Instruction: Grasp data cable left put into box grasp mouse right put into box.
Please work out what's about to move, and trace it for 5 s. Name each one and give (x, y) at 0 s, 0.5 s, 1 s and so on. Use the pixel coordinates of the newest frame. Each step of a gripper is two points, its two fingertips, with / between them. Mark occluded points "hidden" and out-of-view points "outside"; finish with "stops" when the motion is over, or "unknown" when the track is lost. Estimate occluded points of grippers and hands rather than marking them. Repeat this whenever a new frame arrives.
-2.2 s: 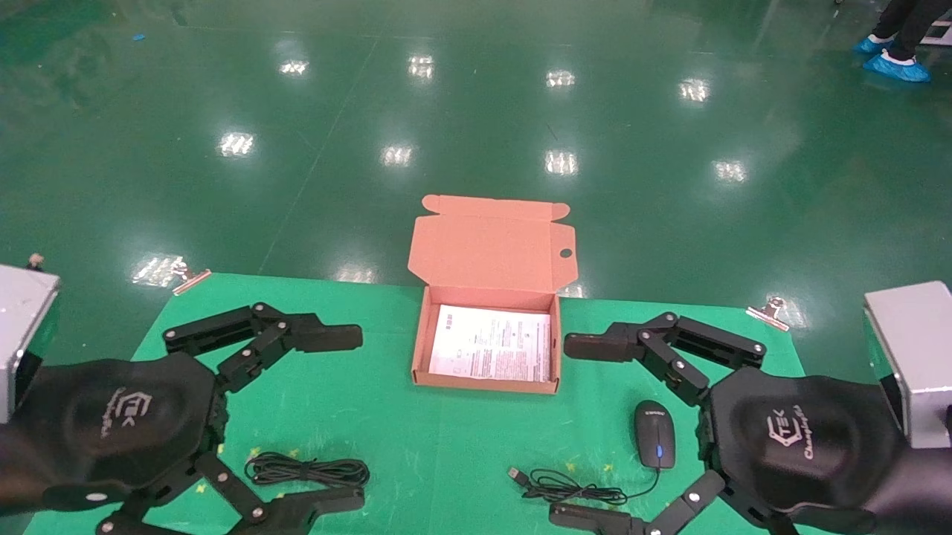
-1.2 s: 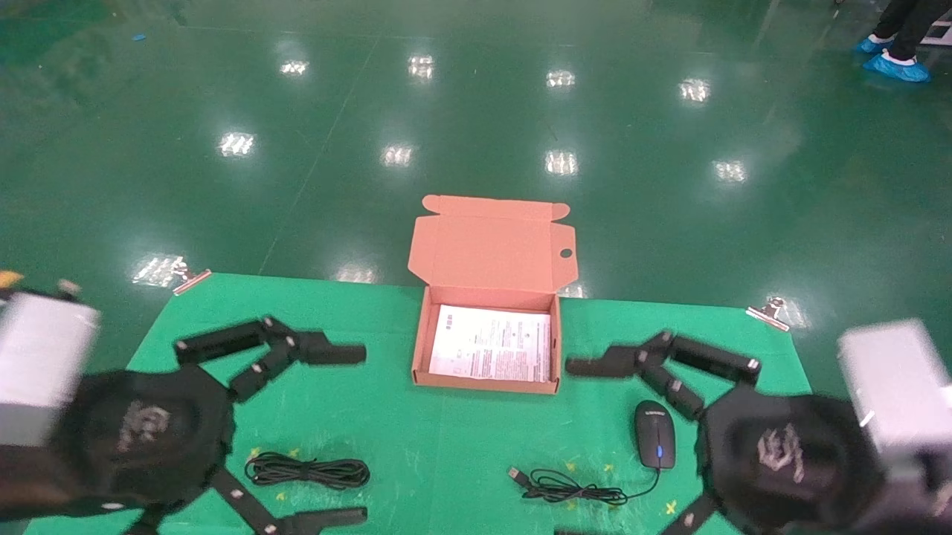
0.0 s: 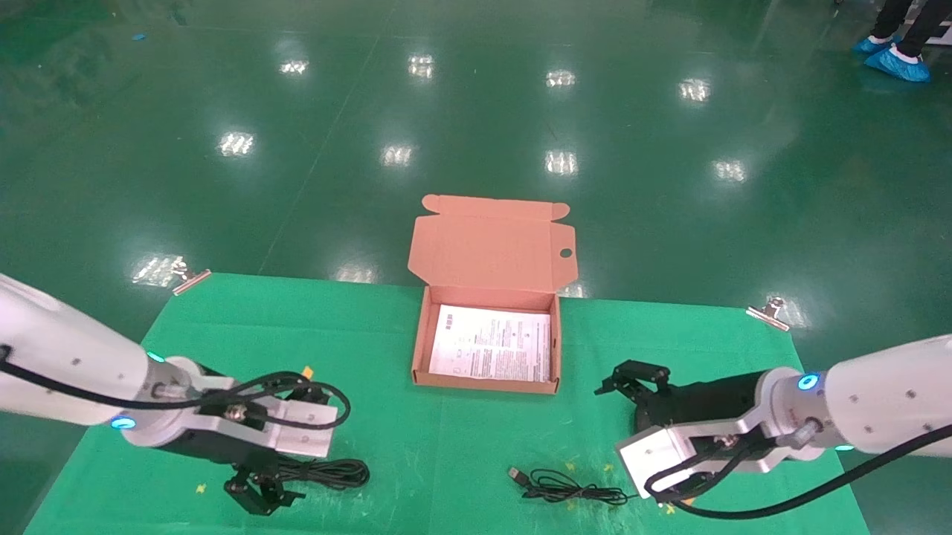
black coiled data cable: (306, 471) (306, 471) (306, 471) (306, 471) (306, 471) (306, 471) (310, 470) (309, 426) (308, 370) (314, 311) (329, 233)
black wired mouse: (654, 435) (654, 435) (654, 435) (654, 435) (654, 435) (654, 435) (654, 435) (654, 423) (652, 408) (624, 350) (548, 249)
robot's left gripper: (293, 498)/(315, 429) (279, 512)/(299, 447) (287, 516)/(298, 455) (287, 517)/(295, 457) (288, 511)/(295, 454) (290, 506)/(296, 461) (293, 496)/(297, 473) (294, 488)/(296, 479) (290, 424)/(291, 416) (294, 332)/(295, 325) (317, 244)/(317, 237)
robot's right gripper: (632, 473)/(601, 411) (623, 504)/(596, 442) (605, 525)/(585, 461) (605, 523)/(587, 462) (604, 516)/(588, 458) (599, 512)/(587, 465) (593, 499)/(588, 478) (591, 490)/(589, 485) (609, 425)/(609, 422) (642, 297)/(643, 294) (574, 154)/(575, 151)

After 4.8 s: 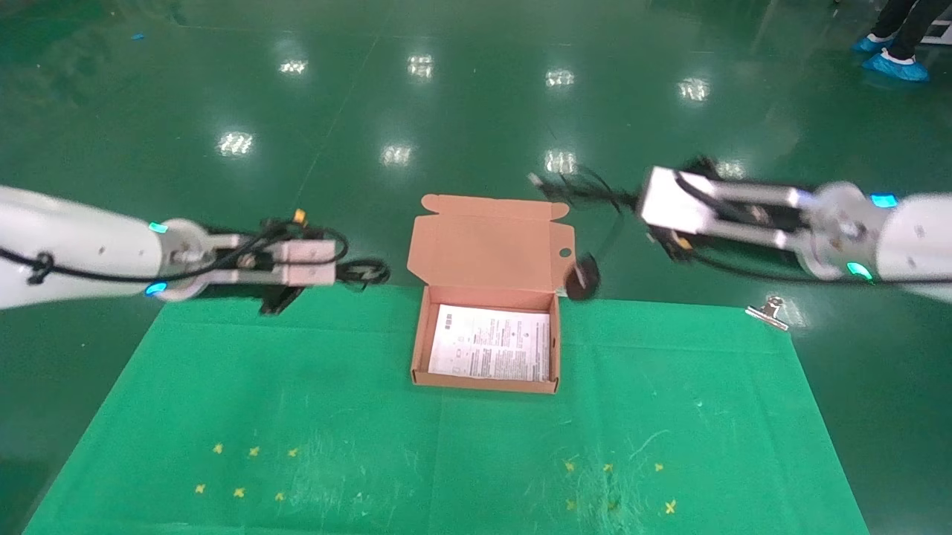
black coiled data cable: (324, 272) (336, 175) (310, 190) (269, 207) (268, 210) (268, 210) (268, 210) (318, 232) (401, 274) (483, 316) (496, 329)
black wired mouse: (583, 276) (495, 208) (505, 235) (470, 278) (454, 321) (478, 342) (466, 343) (474, 346) (473, 348) stops
robot's left gripper: (308, 283)/(308, 276) (320, 199)/(319, 192) (298, 196)/(298, 189) (256, 223)/(255, 215) (248, 226)/(247, 219) (248, 226)/(246, 219) (249, 227)/(248, 219) (310, 247)/(310, 240) (410, 280)/(411, 273) (462, 315)/(463, 309) (473, 323)/(474, 316)
robot's right gripper: (615, 213)/(616, 210) (522, 105)/(522, 101) (498, 116)/(498, 112) (478, 193)/(478, 190) (463, 244)/(463, 241) (497, 293)/(497, 291) (490, 306)/(490, 304) (508, 299)/(510, 291) (595, 267)/(605, 240) (649, 279)/(669, 231) (657, 287)/(681, 231)

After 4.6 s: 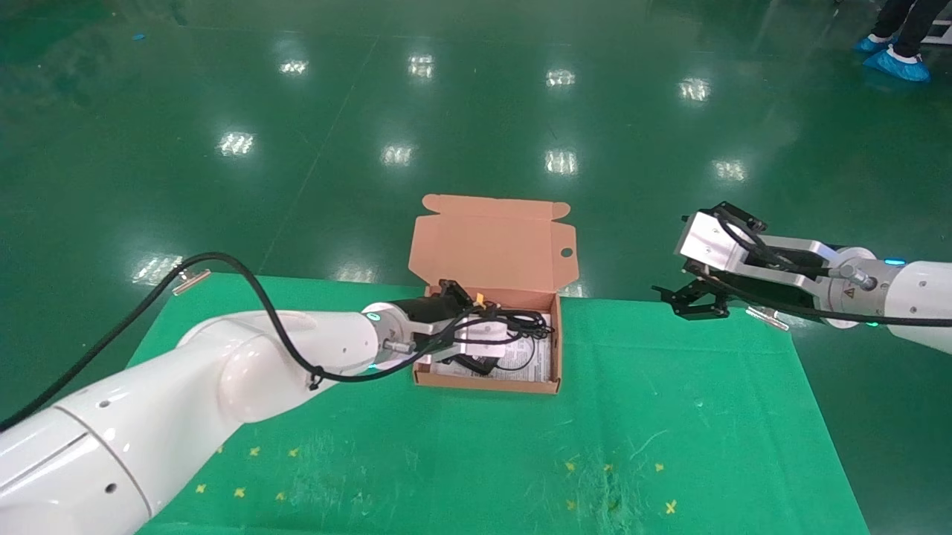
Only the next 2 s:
black coiled data cable: (500, 324) (495, 330) (490, 336) stops
robot's left gripper: (468, 319)/(468, 313) (473, 323)/(474, 315) (452, 292)/(453, 272) (428, 280)/(420, 238) (435, 339)/(416, 288)
robot's right gripper: (653, 282)/(675, 231) (657, 287)/(681, 231) (668, 263)/(692, 205) (668, 270)/(689, 208) (621, 325)/(643, 263)

